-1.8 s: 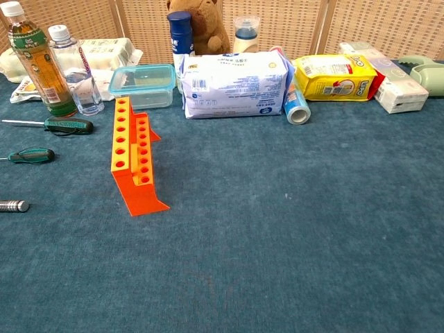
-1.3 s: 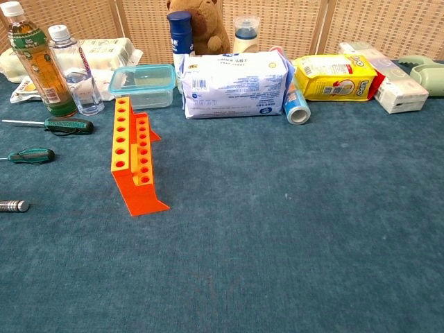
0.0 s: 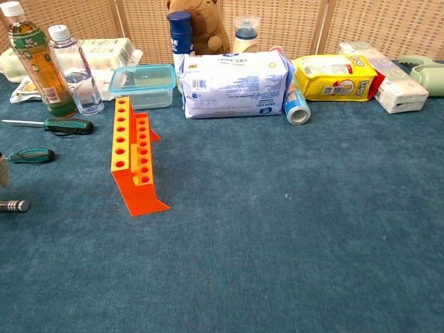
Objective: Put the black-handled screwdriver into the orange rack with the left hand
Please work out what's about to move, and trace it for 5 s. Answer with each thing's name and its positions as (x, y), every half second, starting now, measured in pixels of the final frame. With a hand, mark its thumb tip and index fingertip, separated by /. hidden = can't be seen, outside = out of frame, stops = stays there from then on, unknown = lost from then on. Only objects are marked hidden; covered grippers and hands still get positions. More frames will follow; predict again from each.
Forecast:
black-handled screwdriver with silver cap: (11, 206) (11, 206) (12, 205) (11, 206) (12, 206) (9, 204) hidden (12, 139) (19, 117) (25, 97) (42, 94)
left robot hand: (0, 207)/(4, 186) (0, 211)/(12, 194) (1, 212)/(16, 198) (0, 212)/(12, 200) (2, 213)/(17, 201) (0, 198)/(11, 186) (0, 177)/(1, 165) outside outside outside (10, 78)/(31, 65)

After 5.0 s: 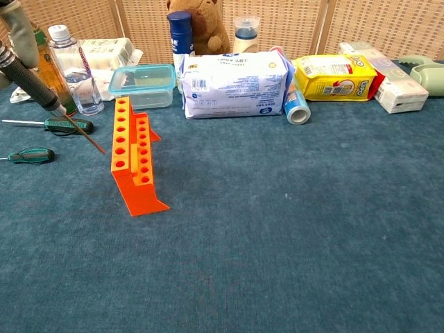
black-handled screwdriver with silver cap: (42, 94) (51, 96) (61, 100) (74, 104) (93, 113) (101, 126) (106, 136) (108, 139) (114, 142) (123, 146) (122, 146)
left robot hand: (10, 78)/(31, 65) (25, 86)/(47, 72) (38, 91)/(59, 77) (53, 95)/(73, 82) (77, 108)/(97, 96) (88, 122)/(107, 111) (93, 129)/(111, 119) (96, 132)/(113, 123) (95, 135)/(115, 119) (95, 129)/(124, 97) (110, 107)/(148, 43)

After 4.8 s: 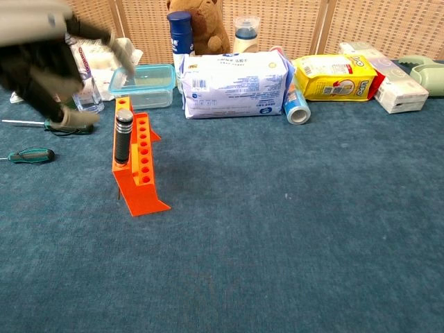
left robot hand: (98, 119)/(132, 74) (126, 99)/(169, 18) (141, 114)/(183, 44) (131, 114)/(171, 47) (122, 101)/(157, 37) (125, 104)/(136, 78) (166, 85)/(134, 79) (178, 87)/(143, 83) (191, 99)/(154, 93) (187, 107)/(149, 99) (174, 103)/(137, 96)

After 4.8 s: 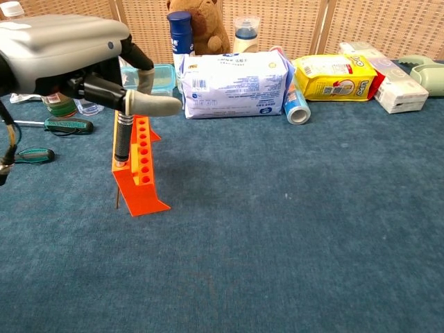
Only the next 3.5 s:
black-handled screwdriver with silver cap: (123, 144) (119, 144) (119, 144) (115, 145) stops
left robot hand: (181, 106)/(143, 99) (163, 99)/(127, 93) (157, 71)/(123, 67) (154, 90)/(117, 86) (152, 85)/(117, 81) (126, 66)/(120, 34) outside outside

